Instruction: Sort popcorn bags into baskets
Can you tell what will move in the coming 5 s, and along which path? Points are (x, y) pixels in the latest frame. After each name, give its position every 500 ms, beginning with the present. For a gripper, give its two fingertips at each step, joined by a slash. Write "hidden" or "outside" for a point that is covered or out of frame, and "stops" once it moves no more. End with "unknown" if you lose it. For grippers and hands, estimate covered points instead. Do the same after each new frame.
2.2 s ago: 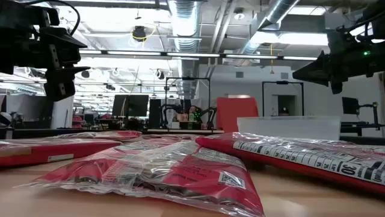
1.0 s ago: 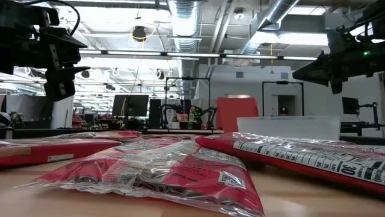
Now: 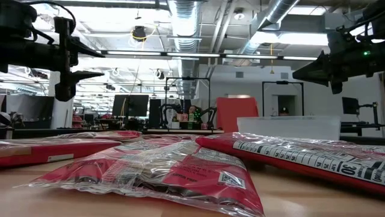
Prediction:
red wrapped popcorn bag: (352, 148) (352, 148) (352, 148) (352, 148) (352, 148) (352, 148) (352, 148) (352, 148) (352, 148) (352, 148) (341, 140)
robot's left gripper: (105, 72)/(105, 57) (106, 73)/(107, 59) (106, 55)/(105, 41) (104, 56)/(103, 43) (111, 28)/(108, 11) (154, 35)/(155, 11) (165, 67)/(167, 42) (166, 67)/(168, 41) (166, 69)/(169, 44) (165, 69)/(169, 44) (167, 74)/(171, 50)
robot's right gripper: (293, 75)/(293, 77) (293, 72)/(293, 76) (292, 71)/(292, 75) (295, 30)/(294, 35) (309, 9)/(309, 25) (371, 75)/outside outside outside outside outside outside

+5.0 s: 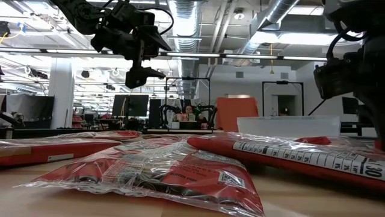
red wrapped popcorn bag: (344, 145) (298, 67) (289, 69) (317, 87) (322, 99) (319, 108) (317, 120) (319, 133) stops
red wrapped popcorn bag: hidden (316, 144) (316, 144) (316, 144) (316, 144) (316, 144) (316, 144) (316, 144) (316, 144) (308, 143) (290, 142)
robot's left gripper: (166, 73)/(171, 49) (167, 75)/(172, 52) (167, 76)/(173, 53) (167, 77)/(173, 55) (167, 79)/(173, 57) (167, 79)/(173, 57) (167, 79)/(173, 58) (167, 80)/(173, 58) (167, 75)/(171, 52) (166, 77)/(171, 54) (164, 79)/(169, 57)
robot's right gripper: outside (303, 71)/(303, 71) (308, 70)/(308, 70) (340, 79)/(341, 79) (332, 89)/(333, 89) (330, 97)/(332, 96) (326, 104)/(331, 103) (322, 105)/(337, 102) (311, 104)/(328, 106) (320, 146)/(342, 142) (288, 125)/(309, 128)

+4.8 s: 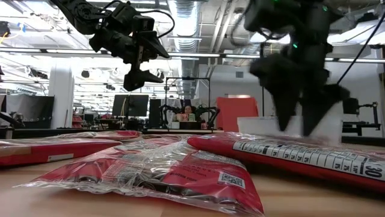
red wrapped popcorn bag: (292, 142) (286, 142) (286, 142) (282, 132) (265, 92) (270, 103) (266, 123) (267, 131) stops
robot's left gripper: (164, 79)/(169, 56) (163, 80)/(169, 58) (163, 83)/(169, 61) (163, 83)/(170, 62) (163, 83)/(170, 62) (163, 84)/(170, 63) (163, 85)/(170, 65) (163, 85)/(170, 64) (149, 104)/(159, 87) (149, 140)/(159, 129) (152, 132)/(162, 124)
robot's right gripper: (284, 130)/(307, 136) (285, 137)/(305, 140) (286, 150)/(301, 153) (292, 135)/(292, 136) (266, 84)/(266, 84) (279, 104)/(279, 104) (274, 121)/(276, 122) (260, 112)/(273, 115) (236, 86)/(253, 94) (216, 108)/(235, 117) (199, 118)/(217, 129)

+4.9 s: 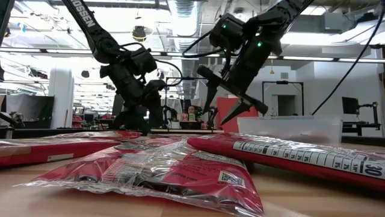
red wrapped popcorn bag: (171, 137) (176, 136) (182, 134) (186, 133) (185, 133) (180, 128) (205, 124) (237, 120) (261, 119) (262, 126) (263, 131)
robot's left gripper: (152, 132)/(162, 123) (152, 132)/(161, 126) (168, 120)/(169, 119) (166, 140)/(166, 140) (165, 141)/(165, 141) (168, 135)/(168, 135) (186, 77)/(186, 77) (186, 65)/(186, 65) (185, 68)/(185, 68) (184, 71)/(184, 71) (178, 73)/(178, 73)
robot's right gripper: (203, 113)/(221, 124) (195, 123)/(212, 135) (195, 124)/(212, 136) (195, 122)/(211, 134) (184, 127)/(198, 139) (188, 127)/(189, 128) (222, 94)/(223, 94) (273, 93)/(276, 93) (264, 111)/(266, 112) (258, 114)/(268, 118) (267, 105)/(284, 110)

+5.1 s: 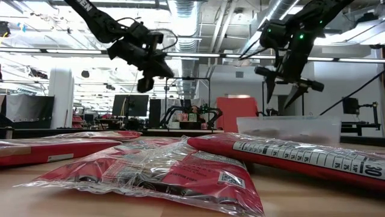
red wrapped popcorn bag: (97, 136) (97, 136) (97, 136) (125, 135) (136, 135) (146, 136) (146, 134) (144, 136) (223, 109) (287, 92) (299, 114)
robot's left gripper: (174, 74)/(174, 74) (113, 90)/(113, 90) (87, 123)/(87, 123) (104, 139)/(104, 139) (126, 143)/(126, 143) (129, 147)/(129, 147) (131, 145)/(131, 145) (139, 133)/(139, 133) (162, 68)/(162, 68) (159, 67)/(159, 67) (158, 71)/(158, 71)
robot's right gripper: (266, 102)/(284, 107) (252, 93)/(269, 102) (227, 102)/(243, 114) (210, 95)/(224, 107) (191, 98)/(204, 114) (169, 117)/(185, 133) (152, 126)/(168, 142) (160, 133)/(161, 134) (214, 90)/(215, 91) (299, 88)/(301, 89) (316, 110)/(318, 111)

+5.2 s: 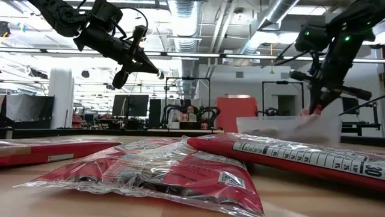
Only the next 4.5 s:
red wrapped popcorn bag: (304, 122) (305, 127) (305, 129) (306, 130) (306, 130) (306, 131) (306, 132) (307, 133) stops
robot's left gripper: (157, 71)/(157, 71) (157, 72)/(157, 72) (155, 76)/(155, 76) (163, 82)/(163, 82) (179, 100)/(179, 100) (182, 97)/(182, 97) (182, 97)/(182, 97) (182, 97)/(182, 97) (182, 96)/(182, 96) (181, 100)/(181, 100)
robot's right gripper: (309, 113)/(312, 114) (308, 121)/(317, 123) (315, 105)/(334, 109) (308, 90)/(322, 94) (317, 109)/(324, 109) (329, 126)/(334, 125) (313, 110)/(318, 109) (335, 135)/(339, 132) (319, 115)/(324, 113) (272, 82)/(277, 86)

